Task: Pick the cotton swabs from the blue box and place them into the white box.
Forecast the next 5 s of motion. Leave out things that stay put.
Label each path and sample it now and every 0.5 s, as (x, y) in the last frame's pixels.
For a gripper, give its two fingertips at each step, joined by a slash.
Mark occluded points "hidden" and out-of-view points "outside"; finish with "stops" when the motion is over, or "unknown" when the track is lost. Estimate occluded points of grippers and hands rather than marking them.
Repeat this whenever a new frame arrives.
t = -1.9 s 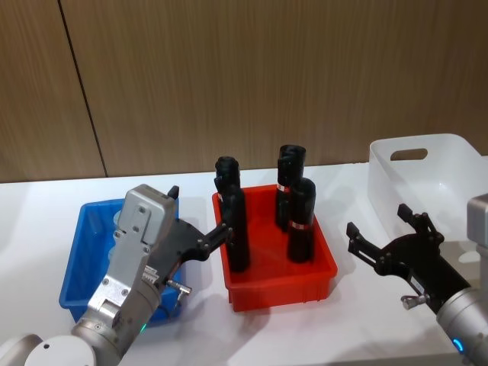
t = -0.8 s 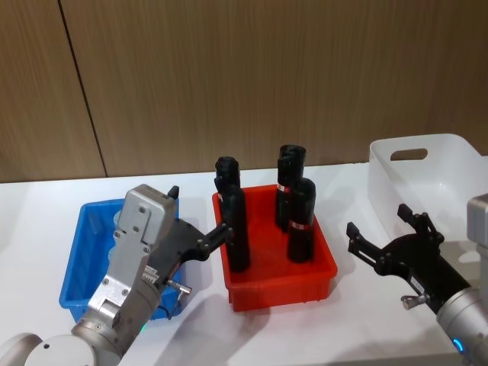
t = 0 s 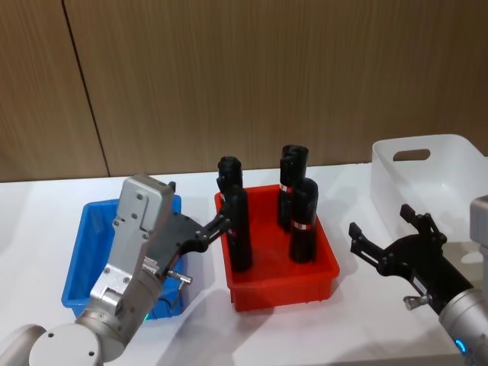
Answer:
cotton swab jar with blue lid: hidden hidden (127, 268) (127, 268) (127, 268) (127, 268) (129, 268) (131, 267) (135, 237) (167, 204) (214, 182)
left gripper: (172, 184)/(228, 213) (136, 194)/(188, 205) (108, 217)/(160, 224) (94, 230)/(144, 236) (95, 236)/(143, 239) (102, 243)/(149, 246) (107, 246)/(148, 249) (112, 249)/(148, 252) (117, 219)/(153, 225) (150, 182)/(186, 192) (196, 157)/(232, 172)

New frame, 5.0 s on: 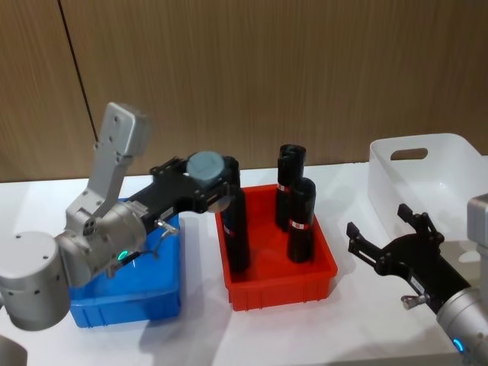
cotton swab jar with blue lid: (211, 182) (259, 176) (285, 172) (294, 169) (296, 169) (296, 169) (297, 169) (300, 168) (297, 168) stops
left gripper: (193, 158)/(229, 172) (241, 152)/(278, 162) (267, 148)/(303, 158) (277, 145)/(312, 157) (279, 144)/(314, 156) stops
right gripper: (351, 225)/(402, 207) (353, 225)/(404, 207) (353, 225)/(404, 207) (347, 224)/(398, 203) (332, 218)/(380, 193) (317, 209)/(361, 183) (304, 199)/(345, 175) (295, 194)/(335, 172) (287, 190)/(322, 166) (286, 187)/(317, 165) (287, 186)/(314, 166)

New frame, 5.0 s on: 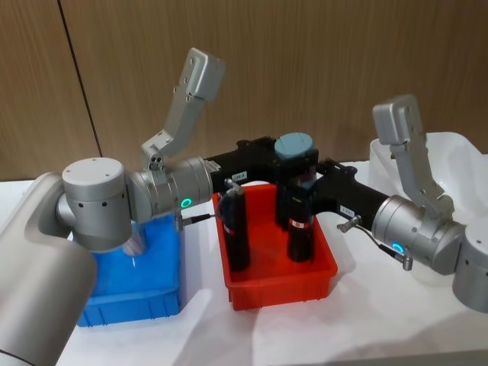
cotton swab jar with blue lid: (296, 166) (300, 165) (305, 164) (315, 176) (350, 172) (401, 161) (446, 199) (480, 240) (480, 240) (480, 240) hidden
left gripper: (281, 142)/(316, 154) (283, 141)/(320, 157) (285, 140)/(323, 160) (286, 140)/(323, 160) (283, 140)/(321, 159) (283, 140)/(320, 159) (283, 140)/(320, 159) (284, 140)/(320, 159) (284, 140)/(322, 160) (258, 155)/(298, 181) (230, 166)/(274, 197)
right gripper: (287, 186)/(313, 166) (290, 186)/(316, 165) (293, 185)/(320, 163) (298, 190)/(330, 174) (331, 180)/(364, 171) (382, 162)/(416, 160) (408, 159)/(448, 154) (424, 159)/(471, 152) (429, 159)/(475, 152) (413, 171)/(461, 161) (391, 190)/(440, 177)

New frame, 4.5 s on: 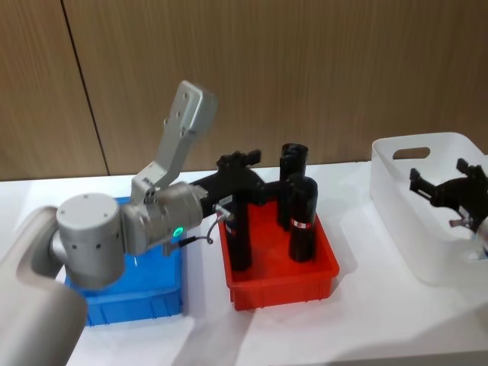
left gripper: (258, 155)/(298, 181) (230, 166)/(274, 197) (201, 178)/(250, 214) (183, 185)/(235, 224) (180, 186)/(232, 224) (177, 187)/(230, 224) stops
right gripper: (413, 171)/(461, 161) (391, 190)/(440, 177) (369, 209)/(419, 193) (354, 220)/(405, 201) (351, 219)/(402, 200) (348, 218)/(399, 198) (342, 212)/(388, 190) (327, 205)/(366, 183) (304, 202)/(341, 178) (283, 202)/(322, 175) (281, 197)/(318, 174)

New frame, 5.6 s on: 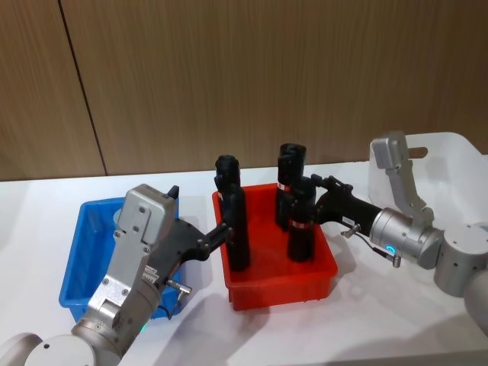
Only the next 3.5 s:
black garbage bag roll: (301, 220) (304, 219) (307, 195) (325, 165) (361, 144) (411, 138) (458, 155) (464, 192)
right gripper: (284, 197)/(313, 178) (291, 195)/(313, 183) (297, 175)/(316, 162) (319, 150)/(341, 133) (357, 128)/(381, 113) (406, 116)/(432, 107) (452, 123)/(477, 116) (464, 126)/(486, 122)

